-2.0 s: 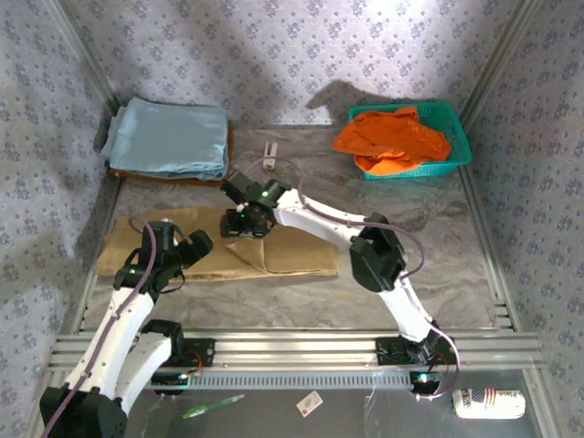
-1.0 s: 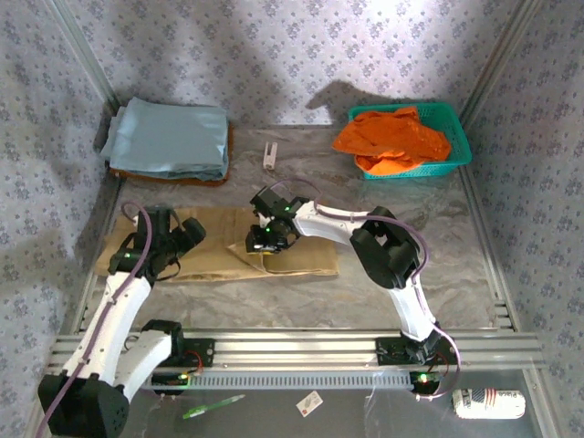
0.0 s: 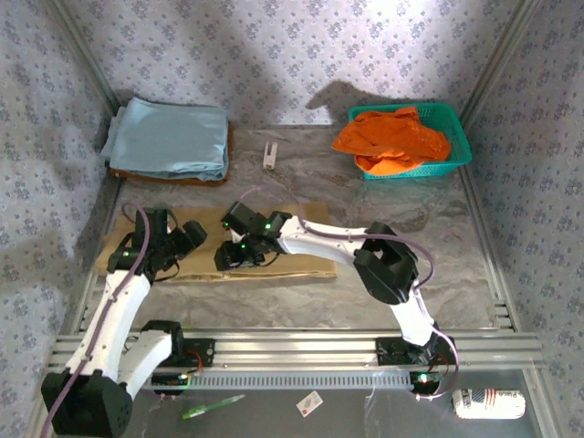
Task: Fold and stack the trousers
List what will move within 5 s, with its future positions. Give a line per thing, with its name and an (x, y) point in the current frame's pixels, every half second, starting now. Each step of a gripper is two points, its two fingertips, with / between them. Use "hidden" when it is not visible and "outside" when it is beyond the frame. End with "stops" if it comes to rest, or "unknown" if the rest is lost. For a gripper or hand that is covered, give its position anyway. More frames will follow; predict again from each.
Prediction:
khaki trousers: (222, 243) (222, 243) (222, 243) (222, 242) (222, 241) (222, 241) (222, 241) (221, 241) (269, 243) (305, 238) (295, 241)
robot's left gripper: (177, 252)/(199, 234) (217, 226)/(238, 216) (231, 221)/(241, 218) (241, 207)/(241, 207) (234, 200)/(234, 200) (216, 214)/(242, 211) (186, 223)/(214, 213) (182, 225)/(210, 214) (178, 242)/(203, 229) (176, 256)/(199, 242) (194, 263)/(204, 257)
robot's right gripper: (221, 266)/(235, 264) (300, 234)/(315, 236) (327, 240)/(342, 244) (330, 242)/(345, 246) (330, 242)/(345, 246) (328, 242)/(345, 246) (319, 246)/(332, 250) (318, 248)/(318, 248) (370, 246)/(370, 246) (416, 210)/(416, 210) (319, 206)/(319, 206)

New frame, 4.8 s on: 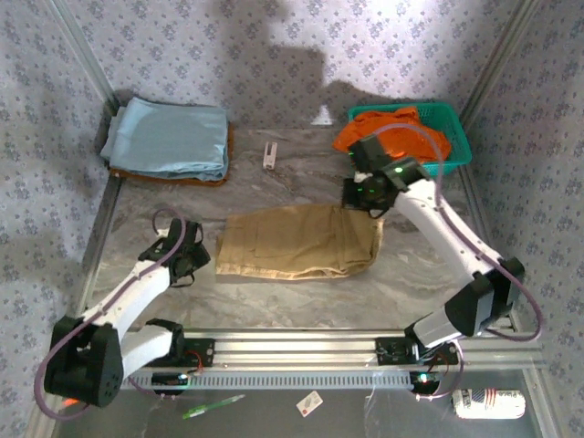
khaki trousers: (301, 240) (284, 242) (273, 243) (270, 243) (269, 243) (268, 246) (266, 248) stops
robot's left gripper: (186, 263)/(200, 255) (201, 264)/(207, 261) (202, 266)/(207, 263) (202, 266)/(206, 263) (180, 263)/(193, 249) (217, 244)/(230, 237) (203, 272)/(215, 264) (206, 245)/(223, 236) (212, 262)/(227, 253) (197, 236)/(217, 225) (207, 238)/(225, 229)
robot's right gripper: (353, 201)/(353, 201) (266, 222)/(266, 222) (239, 234)/(240, 234) (222, 248)/(229, 248) (233, 230)/(250, 231) (281, 261)/(281, 261) (281, 278)/(281, 278) (314, 257)/(314, 257) (317, 272)/(317, 272) (313, 223)/(313, 223) (300, 216)/(300, 216)

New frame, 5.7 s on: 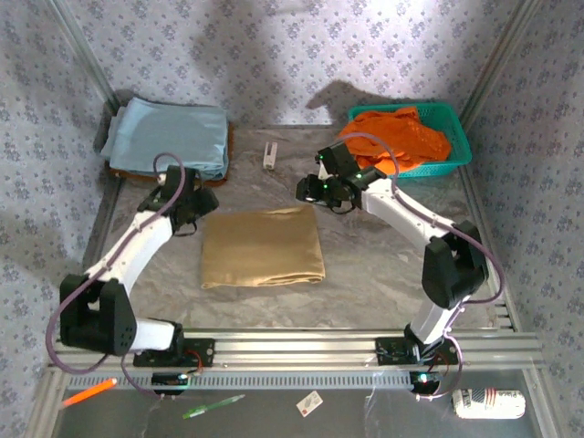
khaki trousers: (263, 248) (263, 248) (263, 248) (263, 248) (263, 248) (263, 248) (263, 248) (263, 249) (262, 248) (258, 241) (248, 218)
stack of folded blue and brown clothes: (169, 142) (169, 142) (169, 142) (170, 142) (197, 155) stops
robot's left gripper: (187, 213)/(209, 201) (206, 188)/(226, 184) (216, 182)/(226, 181) (222, 185)/(223, 185) (252, 196)/(252, 196) (226, 190)/(257, 183) (192, 263)/(219, 250) (208, 269)/(224, 258) (220, 264)/(220, 264) (212, 244)/(213, 243) (196, 225)/(198, 224)
robot's right gripper: (299, 195)/(311, 198) (313, 206)/(330, 211) (323, 215)/(339, 221) (330, 216)/(346, 223) (332, 221)/(348, 228) (325, 227)/(344, 232) (308, 257)/(328, 257) (306, 261)/(321, 261) (310, 260)/(311, 260) (309, 253)/(310, 253) (303, 234)/(304, 234)

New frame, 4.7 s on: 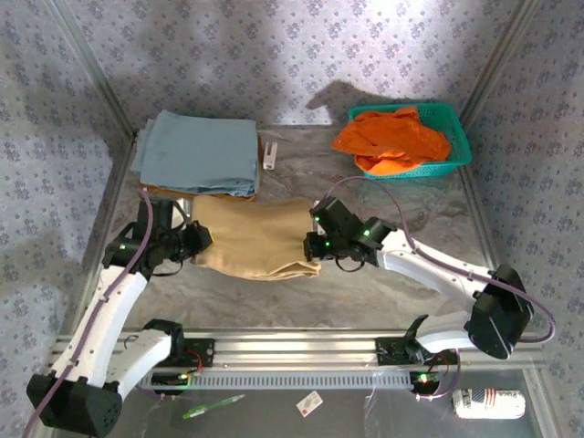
khaki trousers: (256, 238) (243, 204) (224, 155) (214, 150) (205, 145) (200, 143) (201, 145) (202, 148) (200, 146) (198, 146) (188, 142)
robot's left gripper: (207, 239)/(209, 238) (191, 206)/(193, 205) (172, 157)/(174, 156) (161, 135)/(163, 134) (154, 133)/(156, 132) (122, 161)/(146, 147) (147, 133)/(163, 124) (156, 166)/(168, 155) (155, 160)/(178, 143) (230, 169)/(260, 168) (217, 167)/(239, 159)
robot's right gripper: (308, 249)/(309, 249) (295, 217)/(296, 217) (277, 169)/(278, 169) (258, 143)/(259, 143) (250, 146)/(250, 146) (251, 156)/(263, 161) (250, 154)/(250, 154) (243, 170)/(243, 170) (251, 160)/(266, 164) (331, 187)/(350, 194) (342, 204)/(362, 211)

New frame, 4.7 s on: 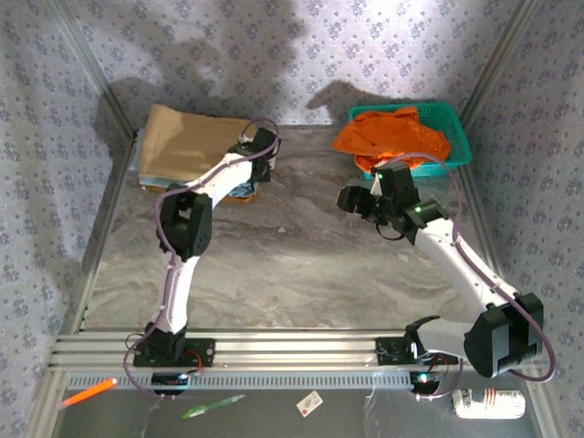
khaki trousers: (197, 146) (182, 139) (171, 133) (171, 133) (171, 133) (171, 133) (172, 135) stops
stack of folded blue and brown clothes: (196, 158) (183, 151) (172, 145) stops
robot's left gripper: (230, 174)/(256, 173) (206, 160)/(227, 150) (197, 155)/(222, 145) (198, 173)/(225, 162) (197, 144)/(214, 137) (208, 158)/(213, 157) (217, 153)/(217, 153) (205, 163)/(229, 166) (214, 133)/(214, 133) (209, 161)/(228, 157) (156, 192)/(191, 179)
robot's right gripper: (341, 199)/(361, 207) (343, 205)/(362, 213) (344, 204)/(364, 212) (349, 202)/(369, 209) (352, 206)/(373, 214) (354, 206)/(375, 215) (354, 208)/(374, 216) (352, 211)/(372, 219) (348, 212)/(366, 219) (349, 210)/(369, 217) (368, 195)/(400, 203)

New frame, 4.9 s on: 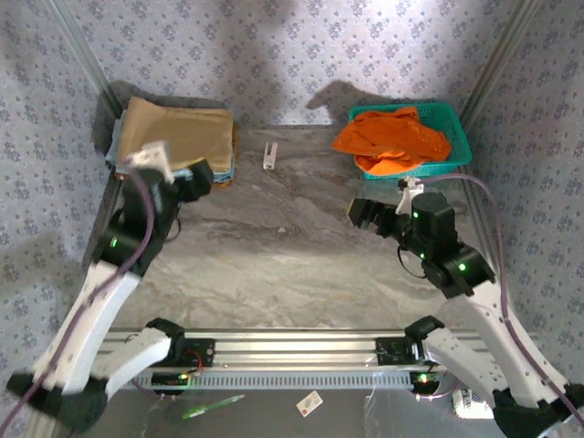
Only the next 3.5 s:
robot's left gripper: (165, 171)/(202, 161) (165, 228)/(198, 220) (156, 221)/(190, 214) (164, 220)/(195, 216) (163, 210)/(194, 206) stops
robot's right gripper: (354, 202)/(384, 208) (390, 213)/(425, 219) (403, 212)/(438, 216) (401, 218)/(435, 222) (398, 207)/(430, 211) (389, 208)/(420, 210) stops

